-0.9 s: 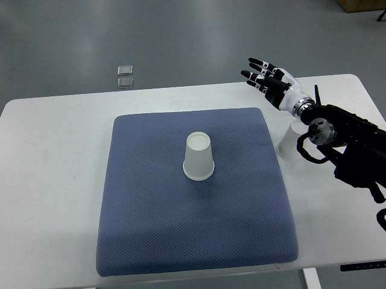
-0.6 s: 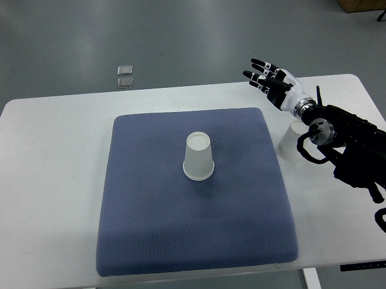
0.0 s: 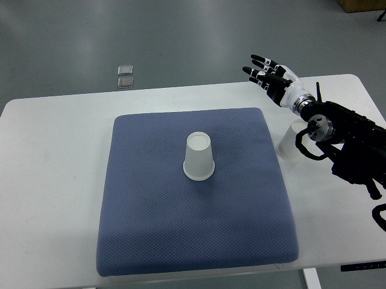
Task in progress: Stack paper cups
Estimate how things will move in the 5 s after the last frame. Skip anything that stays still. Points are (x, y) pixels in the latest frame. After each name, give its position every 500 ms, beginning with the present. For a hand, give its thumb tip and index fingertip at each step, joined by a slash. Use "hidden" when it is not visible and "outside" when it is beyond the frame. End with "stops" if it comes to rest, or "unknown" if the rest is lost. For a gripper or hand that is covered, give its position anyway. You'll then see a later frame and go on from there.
white paper cup: (294, 141) (294, 141) (294, 141) (294, 141) (294, 141) (294, 141) (294, 141) (294, 140) (294, 139) (294, 123) (281, 81)
black and white robot hand: (252, 73)/(252, 56) (251, 70)/(251, 53) (243, 75)/(249, 55) (270, 100)/(265, 78) (295, 124)/(282, 102) (300, 133)/(286, 111) (302, 141)/(288, 119) (303, 141)/(293, 119) (305, 141)/(297, 119) (305, 123)/(298, 102) (294, 81)/(288, 56)

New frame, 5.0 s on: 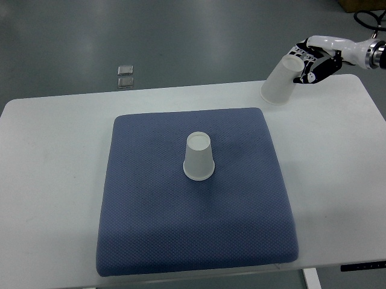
white paper cup: (281, 81) (229, 85) (204, 112) (203, 119) (202, 125) (200, 129) (198, 153) stops
black and white robot hand: (294, 81)/(288, 55) (244, 83)/(234, 57) (219, 108)/(202, 84) (218, 114)/(199, 91) (216, 120)/(196, 98) (214, 125)/(194, 104) (221, 131)/(194, 111) (225, 85)/(213, 56) (265, 64)/(274, 44) (267, 74)/(270, 56) (264, 82)/(265, 65)

